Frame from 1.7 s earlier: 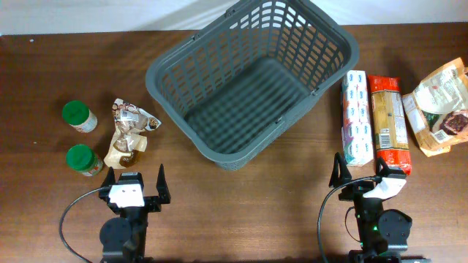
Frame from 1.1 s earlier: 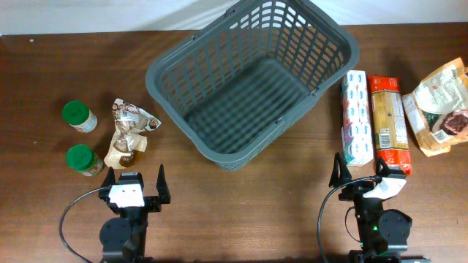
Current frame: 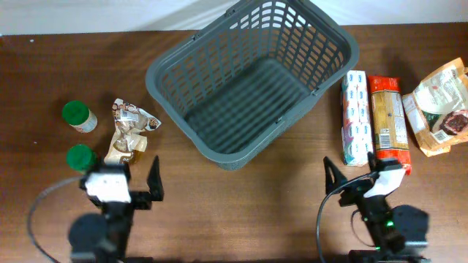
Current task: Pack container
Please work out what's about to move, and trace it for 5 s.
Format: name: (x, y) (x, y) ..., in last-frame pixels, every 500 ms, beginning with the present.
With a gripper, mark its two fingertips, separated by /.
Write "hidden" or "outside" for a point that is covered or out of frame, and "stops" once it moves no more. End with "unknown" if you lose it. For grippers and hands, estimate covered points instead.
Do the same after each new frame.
grey plastic basket: (252, 82) (252, 82) (252, 82) (252, 82) (252, 82) (242, 71) (236, 64) (244, 56) (250, 53) stops
robot's left gripper: (109, 154)/(154, 154) (98, 83)/(148, 87) (149, 85)/(151, 86) (258, 166)/(258, 166) (269, 169)/(269, 169) (244, 153)/(244, 153) (231, 143)/(231, 143) (226, 140)/(226, 140) (200, 125)/(200, 125) (192, 121)/(192, 121) (133, 117)/(135, 117)
robot's right gripper: (329, 156)/(366, 151) (350, 99)/(395, 96) (356, 65)/(361, 65) (346, 57)/(346, 57) (335, 60)/(335, 60) (324, 67)/(324, 67) (324, 65)/(324, 65) (317, 75)/(317, 75) (314, 78)/(314, 78) (339, 48)/(339, 48) (373, 50)/(373, 50)

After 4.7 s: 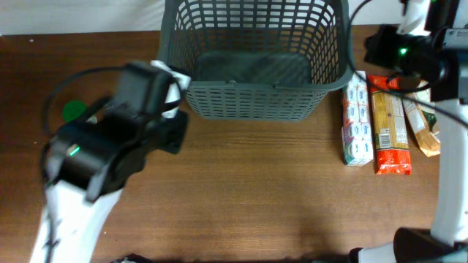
grey plastic basket: (255, 53) (251, 53) (247, 54) (245, 54) (245, 55) (245, 56) (243, 60) stops
robot's left gripper: (171, 117)/(172, 118) (128, 122)/(130, 122) (128, 125)/(130, 125) (137, 91)/(139, 91) (181, 49)/(181, 49) (183, 73)/(183, 73) (181, 71)/(181, 71) (93, 51)/(138, 58) (75, 62)/(128, 66) stops
robot's right gripper: (370, 43)/(370, 43) (347, 53)/(347, 53) (335, 57)/(335, 57) (361, 49)/(361, 49) (338, 65)/(339, 65) (336, 71)/(336, 71) (338, 69)/(338, 69) (441, 71)/(441, 71) outside outside (441, 97)/outside

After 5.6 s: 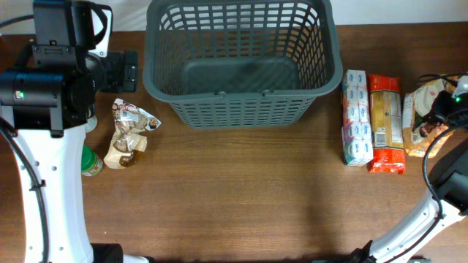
large orange-tan food pouch: (432, 115) (442, 91) (416, 45) (302, 28) (267, 39) (284, 58) (286, 73) (285, 71) stops
robot's right gripper: (427, 122)/(428, 123) (436, 112)/(437, 113) (426, 34)/(426, 34) (293, 26)/(294, 25) (274, 48)/(275, 47) (291, 64)/(291, 64) (288, 80)/(290, 81) (275, 43)/(302, 50) (419, 21)/(452, 41) (386, 103)/(410, 119) (373, 131)/(389, 141)

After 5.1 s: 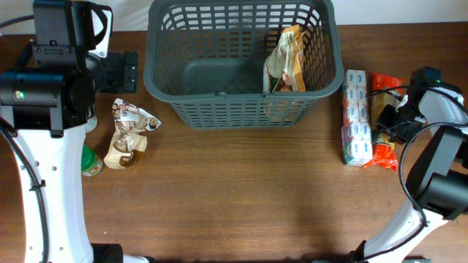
red-ended spaghetti packet: (384, 121) (380, 119) (378, 118) (378, 118) (378, 118) (377, 119) (378, 120) (395, 97) (359, 49) (225, 38) (210, 21)
long white-blue tissue multipack: (357, 118) (349, 116) (344, 114) stops
robot's right gripper: (377, 134)/(386, 139) (399, 108)/(400, 108) (444, 45)/(444, 45) (380, 102)/(407, 118) (367, 108)/(396, 125) (363, 116)/(389, 132) (375, 126)/(376, 127) (401, 100)/(401, 100) (362, 59)/(362, 59) (252, 32)/(252, 31) (227, 26)/(227, 26)

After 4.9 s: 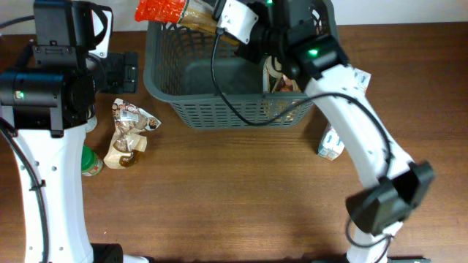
large orange-tan food pouch: (285, 69) (290, 73) (291, 75) (293, 75) (294, 75) (295, 74) (295, 70) stops
red-ended spaghetti packet: (206, 20) (238, 26) (236, 45) (239, 52) (241, 59) (242, 65) (240, 69) stops
long white-blue tissue multipack: (344, 114) (344, 114) (344, 114) (344, 114) (344, 114) (344, 114) (344, 114) (344, 114) (343, 114) (313, 86) (275, 51)
robot's right gripper: (227, 26)/(227, 26) (257, 35)/(257, 35) (257, 56)/(257, 56) (258, 64)/(258, 63) (263, 47)/(263, 47) (253, 63)/(264, 30) (322, 19)/(364, 7) (394, 75)/(419, 97) (325, 113)/(346, 129) (335, 132)/(338, 134) (374, 18)/(378, 17)

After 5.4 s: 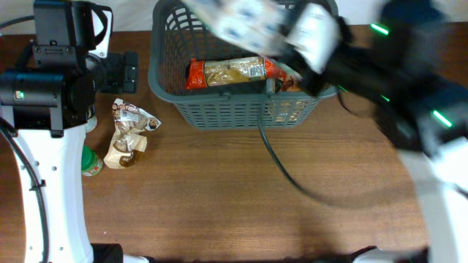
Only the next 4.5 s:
long white-blue tissue multipack: (245, 23) (236, 39) (231, 41) (230, 61) (230, 66) stops
crumpled beige-brown snack bag: (130, 134) (130, 134) (130, 134) (130, 134) (130, 134) (130, 134) (130, 134) (130, 134) (129, 134) (121, 116)
robot's left gripper: (75, 63)/(129, 67) (75, 63)/(129, 67) (75, 63)/(129, 67) (75, 63)/(129, 67) (75, 63)/(129, 67) (92, 52)/(143, 57) (99, 88)/(140, 85) (115, 121)/(149, 115) (131, 136)/(139, 134) (130, 126)/(131, 126)
robot's right gripper: (271, 44)/(273, 39) (254, 49)/(256, 46) (250, 43)/(251, 38) (260, 56)/(284, 28) (362, 39)/(413, 40) (427, 69)/(466, 96) (427, 79)/(463, 107) (443, 95)/outside stops

